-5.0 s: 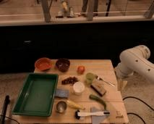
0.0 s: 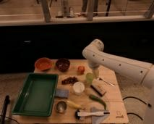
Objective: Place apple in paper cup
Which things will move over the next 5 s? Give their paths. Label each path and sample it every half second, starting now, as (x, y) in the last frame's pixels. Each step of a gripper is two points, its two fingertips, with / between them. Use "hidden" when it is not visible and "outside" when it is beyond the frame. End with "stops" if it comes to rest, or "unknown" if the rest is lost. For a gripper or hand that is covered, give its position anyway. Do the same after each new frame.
robot's right gripper: (97, 78)/(90, 64) (96, 77)/(89, 64) (95, 76)/(87, 63) (94, 75)/(86, 62) (93, 74)/(85, 62) (93, 73)/(84, 62) (92, 73)/(83, 62) (93, 72)/(83, 62) (93, 72)/(83, 62) (93, 71)/(82, 63) (92, 71)/(80, 64)

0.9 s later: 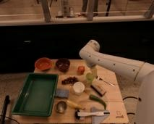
robot's right gripper: (95, 76)/(87, 63) (94, 75)/(86, 62) (94, 74)/(85, 62) (93, 73)/(84, 62) (93, 73)/(83, 62) (93, 72)/(83, 62) (93, 72)/(83, 62) (93, 71)/(82, 63) (92, 71)/(80, 64) (91, 71)/(79, 65) (89, 72)/(77, 67)

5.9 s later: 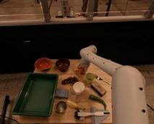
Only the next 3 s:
red apple: (81, 70) (83, 70) (84, 69) (84, 67) (84, 67) stops
robot's right gripper: (85, 72)/(80, 70) (83, 71)/(82, 71) (83, 69)/(82, 69) (83, 68)/(82, 68) (83, 67)/(82, 67) (82, 67)/(81, 67) (81, 67)/(80, 66)

